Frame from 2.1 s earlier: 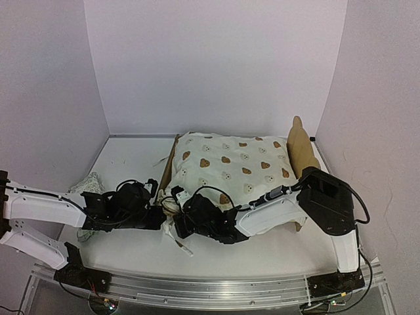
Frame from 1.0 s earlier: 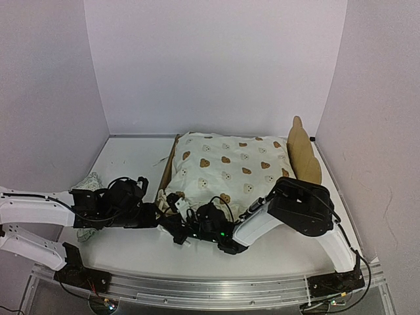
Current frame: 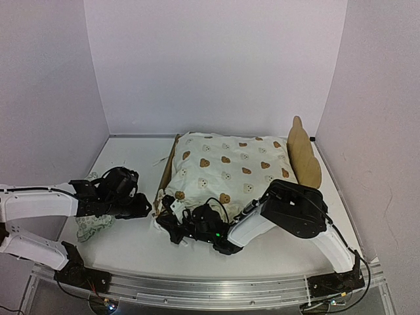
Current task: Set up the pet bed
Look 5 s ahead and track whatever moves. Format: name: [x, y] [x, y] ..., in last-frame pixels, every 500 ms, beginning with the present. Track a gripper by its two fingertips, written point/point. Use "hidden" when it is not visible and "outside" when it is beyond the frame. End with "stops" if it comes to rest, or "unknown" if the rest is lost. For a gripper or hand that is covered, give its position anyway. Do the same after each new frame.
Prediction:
robot's left gripper: [142, 209]/[150, 207] [146, 211]/[154, 209] [146, 216]/[154, 214] [150, 213]/[155, 212] [152, 213]/[152, 213] [151, 210]/[151, 210] [150, 211]/[150, 211] [150, 211]/[150, 211] [150, 210]/[150, 210] [147, 209]/[147, 209] [140, 192]/[140, 192]
robot's right gripper: [159, 219]/[159, 219] [158, 220]/[158, 220] [157, 220]/[157, 220] [157, 220]/[157, 220] [156, 219]/[156, 219] [167, 230]/[174, 223] [175, 235]/[184, 227] [167, 236]/[175, 227] [169, 232]/[169, 231] [183, 232]/[183, 232] [204, 235]/[204, 235]

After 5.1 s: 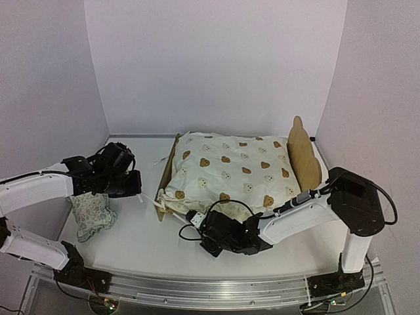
wooden pet bed frame: [238, 180] [236, 180] [234, 180] [234, 180] [234, 180] [231, 180] [225, 179] [219, 179] stops
cream bear-print cushion with ties: [231, 180] [229, 180] [228, 180] [228, 180] [228, 180] [225, 181] [218, 182] [211, 184] stops
robot's left gripper: [137, 186]/[137, 186] [126, 181]/[126, 181] [125, 182]/[125, 182] [116, 177]/[132, 175] [140, 182]/[155, 181] [152, 185]/[163, 185] [151, 189]/[154, 188] [131, 194]/[140, 194] [147, 158]/[168, 159] [234, 186]/[252, 200] [252, 190]/[264, 202]
robot's right gripper: [205, 235]/[205, 235] [209, 231]/[209, 231] [216, 232]/[216, 232] [209, 232]/[224, 215] [266, 170]/[295, 152] [304, 164]/[327, 159] [303, 172]/[308, 171] [287, 175]/[297, 174] [299, 173]/[324, 169] [315, 172]/[341, 169] [312, 179]/[337, 175]

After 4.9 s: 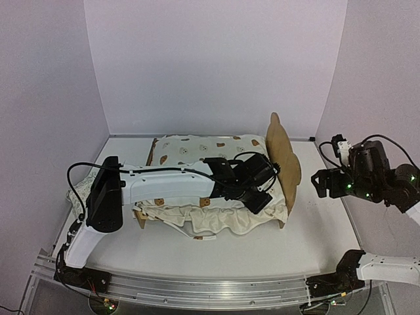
cream bear-print cushion with ties: [211, 184] [208, 183] [202, 181] [199, 179] [196, 178] [195, 177] stops
robot's left gripper: [250, 189]/[264, 204] [247, 195]/[247, 195] [231, 171]/[231, 171] [222, 166]/[222, 166] [215, 160]/[215, 160] [210, 156]/[210, 156] [208, 156]/[208, 156] [206, 152]/[206, 152] stops
robot's right gripper: [313, 179]/[338, 175] [306, 186]/[326, 181] [276, 196]/[285, 191] [264, 190]/[274, 183] [257, 189]/[269, 181] [256, 194]/[265, 187] [253, 201]/[263, 195] [243, 201]/[256, 193] [244, 196]/[249, 193] [247, 191]/[249, 190] [242, 201]/[253, 194]

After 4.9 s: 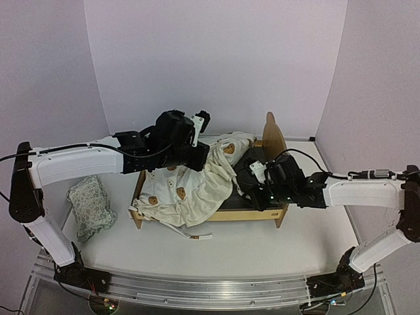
robot's right gripper: [244, 197]/[253, 191] [244, 198]/[247, 196] [242, 194]/[243, 194] [218, 218]/[218, 218] [224, 217]/[238, 205] [249, 198]/[259, 187] [237, 203]/[246, 193] [231, 199]/[237, 192] [235, 196]/[235, 196] [243, 190]/[243, 190] [244, 201]/[244, 201]

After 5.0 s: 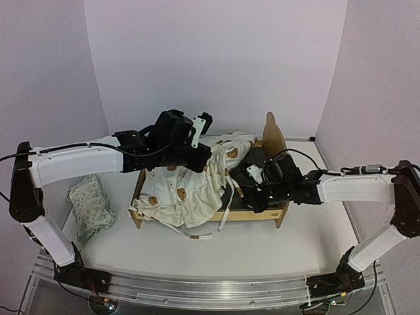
robot's left gripper: [209, 155]/[209, 155] [210, 156]/[210, 156] [211, 158]/[211, 158] [215, 163]/[215, 163] [217, 165]/[217, 165] [214, 160]/[214, 160] [213, 159]/[213, 159] [210, 156]/[210, 156] [211, 158]/[211, 158] [217, 169]/[217, 169] [218, 172]/[218, 172]
robot's right gripper: [244, 200]/[244, 200] [239, 200]/[239, 200] [244, 203]/[244, 203] [248, 205]/[253, 202] [245, 203]/[252, 199] [235, 202]/[242, 198] [232, 200]/[232, 200] [225, 197]/[225, 197] [236, 205]/[236, 205] [243, 205]/[248, 202] [253, 211]/[259, 208]

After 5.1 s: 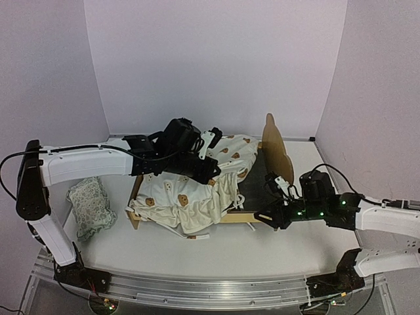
robot's left gripper: [218, 172]/[218, 172] [218, 173]/[218, 173] [218, 171]/[218, 171] [219, 169]/[219, 169] [219, 169]/[219, 169] [219, 171]/[219, 171] [226, 181]/[226, 181] stops
robot's right gripper: [255, 216]/[260, 212] [253, 243]/[261, 236] [249, 234]/[259, 226] [245, 230]/[254, 224] [246, 226]/[246, 226] [239, 249]/[240, 249] [251, 263]/[252, 261] [249, 235]/[256, 227] [246, 207]/[258, 196] [252, 200]/[260, 192] [254, 203]/[254, 203]

